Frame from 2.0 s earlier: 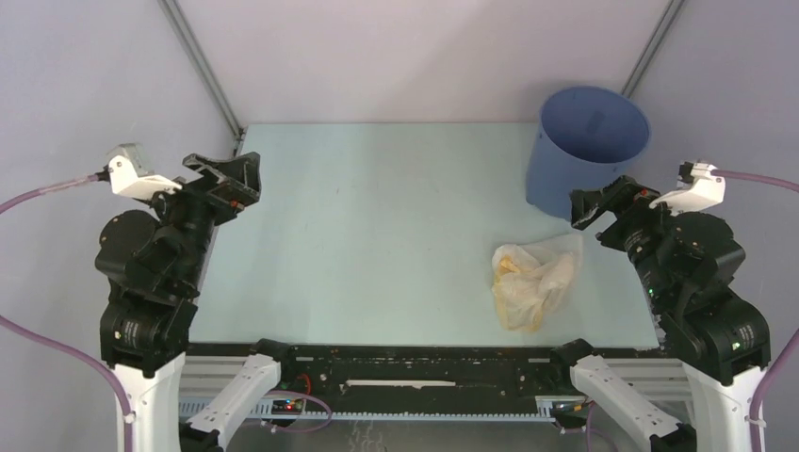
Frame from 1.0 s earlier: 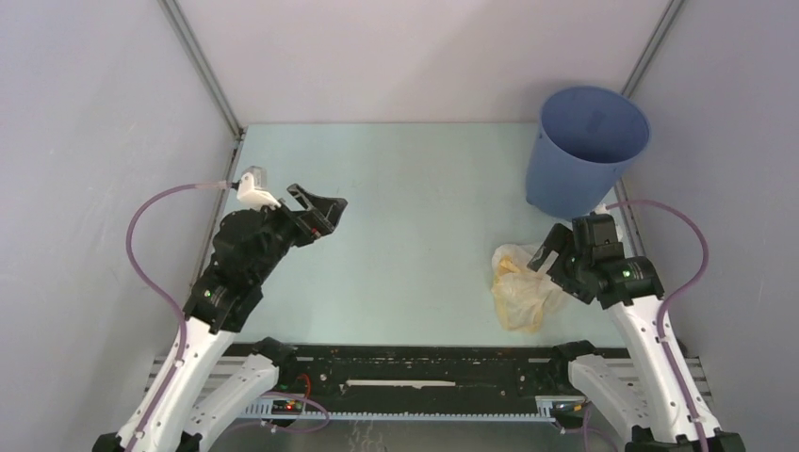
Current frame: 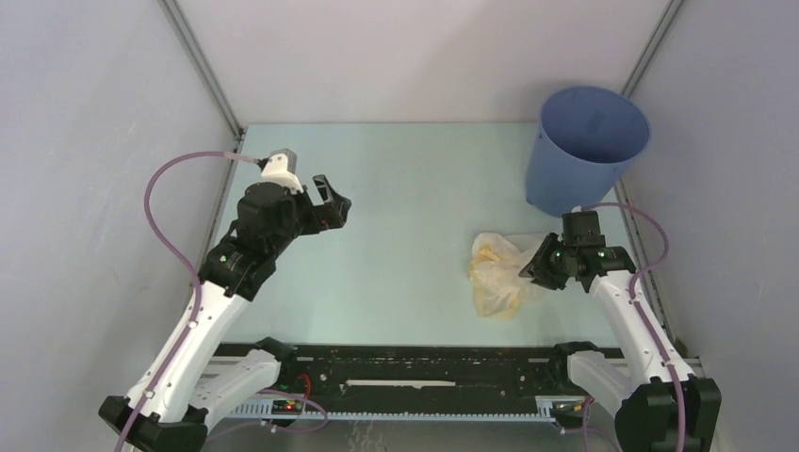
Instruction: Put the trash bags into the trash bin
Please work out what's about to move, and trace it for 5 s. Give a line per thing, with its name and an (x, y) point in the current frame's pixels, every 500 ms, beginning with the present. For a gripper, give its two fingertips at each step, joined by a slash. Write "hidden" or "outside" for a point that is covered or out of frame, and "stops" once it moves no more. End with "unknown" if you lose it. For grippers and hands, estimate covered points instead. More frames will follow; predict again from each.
translucent trash bag with yellow rim: (506, 271) (467, 262) (449, 258) (446, 258) (430, 250) (415, 242) (395, 235) (381, 230) (384, 231) (387, 226) (401, 211)
robot's left gripper: (313, 206)/(347, 201) (346, 222)/(374, 212) (404, 265)/(424, 253) (394, 257)/(417, 245) (409, 264)/(424, 257) (373, 219)/(373, 219) (329, 200)/(329, 200) (327, 191)/(327, 191) (326, 194)/(326, 194) (292, 194)/(308, 165) (287, 252)/(310, 227)
robot's right gripper: (522, 274)/(528, 278) (484, 256)/(484, 256) (467, 254)/(467, 254) (469, 261)/(469, 261) (469, 263)/(469, 263) (471, 256)/(493, 257) (464, 248)/(500, 237) (382, 255)/(405, 233) (334, 268)/(357, 246) (343, 242)/(343, 242) (388, 189)/(388, 189)

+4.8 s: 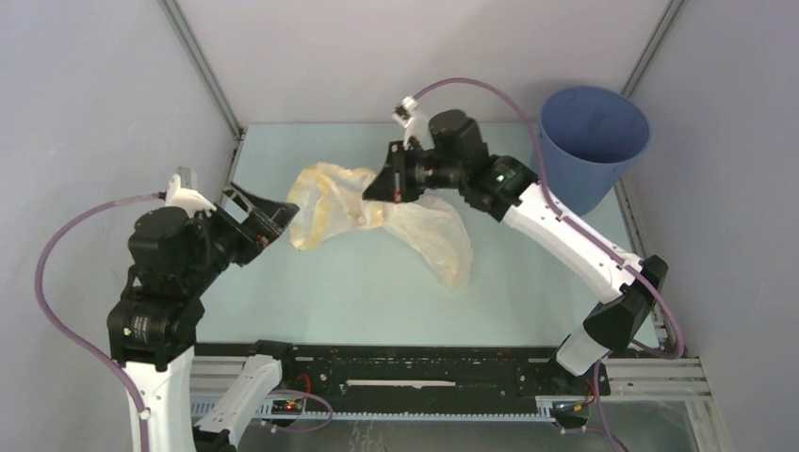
translucent trash bag with yellow rim: (388, 217) (420, 201) (432, 205) (410, 166) (378, 114) (352, 77) (380, 158) (403, 185) (402, 215) (400, 203) (397, 192)
robot's left gripper: (271, 226)/(296, 203) (319, 252)/(327, 225) (352, 204)/(347, 188) (364, 202)/(365, 192) (330, 173)/(330, 173) (224, 78)/(224, 78) (340, 266)/(340, 266) (326, 171)/(326, 171) (332, 232)/(332, 232) (295, 159)/(295, 159) (322, 201)/(322, 201)
robot's right gripper: (364, 196)/(364, 196) (441, 188)/(441, 188) (467, 182)/(467, 182) (471, 184)/(471, 184) (464, 190)/(464, 190) (473, 109)/(473, 109) (447, 268)/(447, 268) (466, 184)/(466, 184) (457, 235)/(457, 235) (463, 190)/(463, 190) (443, 238)/(443, 238)

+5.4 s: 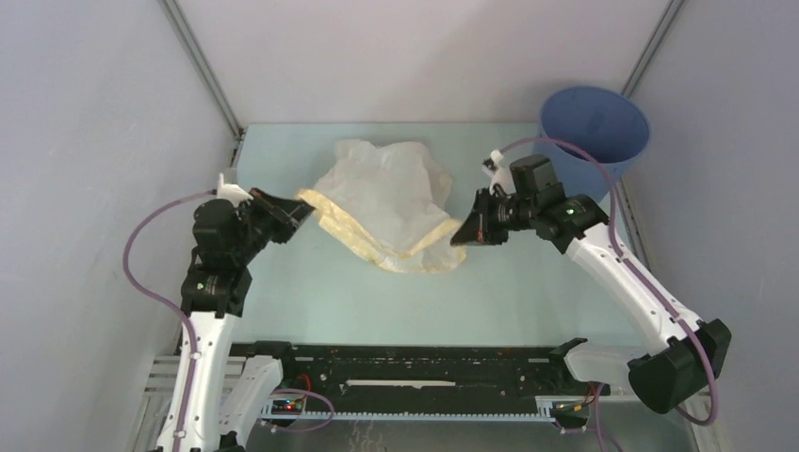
translucent trash bag with yellow rim: (385, 205) (378, 226) (359, 225) (376, 218) (397, 209) (416, 201) (415, 196) (408, 190) (361, 184) (330, 207) (305, 230)
robot's left gripper: (315, 202)/(315, 202) (315, 194)/(315, 194) (313, 172)/(313, 172) (311, 171)/(321, 156) (332, 236)/(349, 222) (397, 252)/(420, 263) (419, 238)/(438, 247) (398, 212)/(398, 212) (303, 151)/(303, 151) (328, 148)/(328, 148) (385, 205)/(385, 205)
robot's right gripper: (452, 242)/(452, 242) (448, 253)/(473, 242) (369, 254)/(389, 241) (380, 231)/(380, 231) (409, 176)/(409, 176) (420, 157)/(420, 157) (423, 149)/(423, 149) (435, 159)/(435, 159) (397, 177)/(397, 177) (387, 195)/(391, 197) (461, 215)/(484, 219)

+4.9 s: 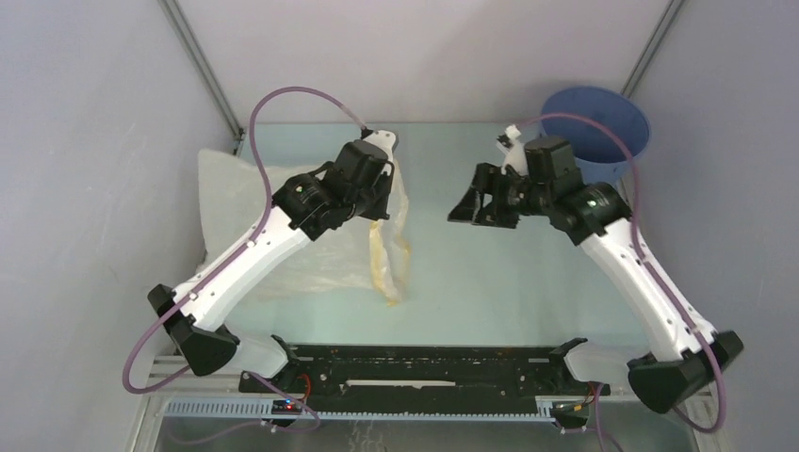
translucent trash bag with yellow rim: (302, 227) (327, 254) (327, 254) (327, 254) (326, 253) (324, 252) (320, 248) (316, 233) (314, 204) (307, 213) (307, 228)
blue trash bin: (586, 151) (586, 151) (586, 151) (586, 151) (560, 161) (516, 185) (505, 199) (497, 202) stops
robot's left gripper: (385, 202)/(385, 202) (388, 213)/(388, 213) (380, 209)/(380, 209) (379, 207)/(379, 207) (374, 206)/(374, 206) (365, 203)/(365, 203) (352, 199)/(352, 199) (324, 185)/(324, 185) (266, 174)/(266, 174) (262, 175)/(262, 175) (291, 157)/(291, 157)
robot's right gripper: (452, 216)/(474, 220) (552, 168)/(579, 185) (609, 145)/(629, 172) (606, 159)/(621, 178) (595, 187)/(595, 187) (561, 208)/(561, 208) (542, 215)/(555, 219) (525, 187)/(565, 194) (424, 177)/(459, 168) (375, 152)/(396, 153) (351, 177)/(362, 183)

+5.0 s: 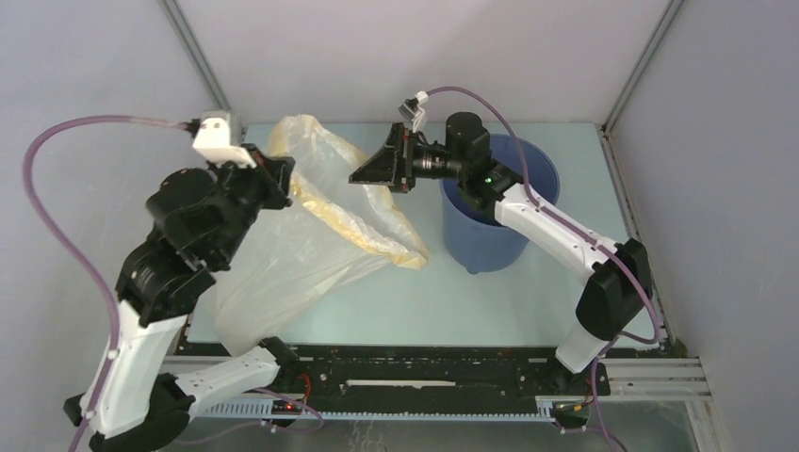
translucent trash bag with yellow rim: (307, 230) (331, 217) (344, 195) (353, 189) (370, 163) (521, 113) (566, 152) (549, 207) (557, 191) (546, 148) (555, 144)
robot's left gripper: (293, 157)/(293, 157) (327, 143)/(327, 143) (323, 145)/(324, 145) (337, 134)/(337, 134) (257, 138)/(292, 138) (259, 134)/(292, 129) (306, 131)/(338, 128) (375, 125)/(401, 124) (403, 129)/(423, 124) (374, 137)/(391, 129) (361, 121)/(376, 112)
robot's right gripper: (351, 178)/(362, 184) (332, 196)/(353, 191) (340, 182)/(348, 178) (334, 196)/(354, 187) (378, 127)/(378, 127) (559, 87)/(559, 87) (556, 167)/(556, 167) (538, 239)/(538, 239) (558, 165)/(558, 165) (635, 43)/(635, 43) (625, 81)/(625, 81)

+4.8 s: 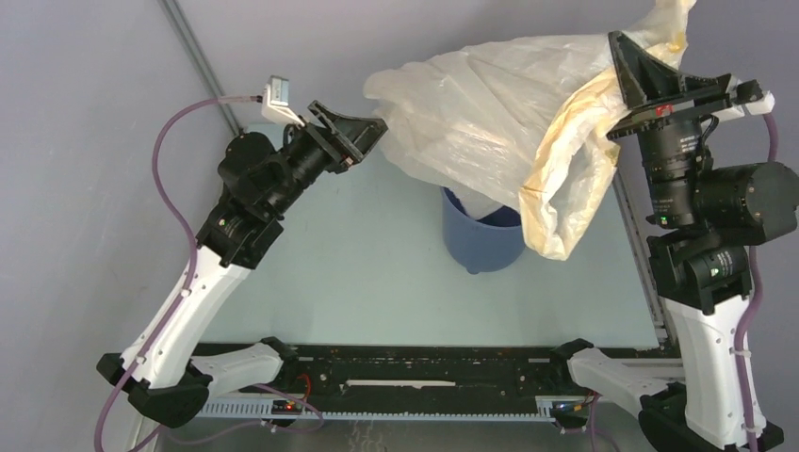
translucent trash bag with yellow rim: (531, 125) (593, 174) (584, 192) (591, 191) (564, 176) (532, 161) (507, 156) (507, 153) (501, 154) (486, 150) (485, 154)
robot's left gripper: (370, 129)/(386, 120) (358, 111)/(376, 103) (442, 95)/(461, 92) (493, 160)/(507, 155) (471, 177)/(494, 173) (417, 132)/(442, 131) (457, 147)/(477, 147) (470, 155)/(488, 149) (470, 152)/(470, 152) (442, 147)/(442, 147) (448, 154)/(448, 154)
robot's right gripper: (617, 32)/(617, 32) (683, 115)/(683, 115) (623, 148)/(623, 148) (615, 140)/(615, 140) (559, 112)/(559, 112) (516, 120)/(516, 120) (480, 125)/(480, 125) (480, 129)/(480, 129) (463, 122)/(469, 130) (511, 122)/(532, 134) (545, 143)/(561, 164)

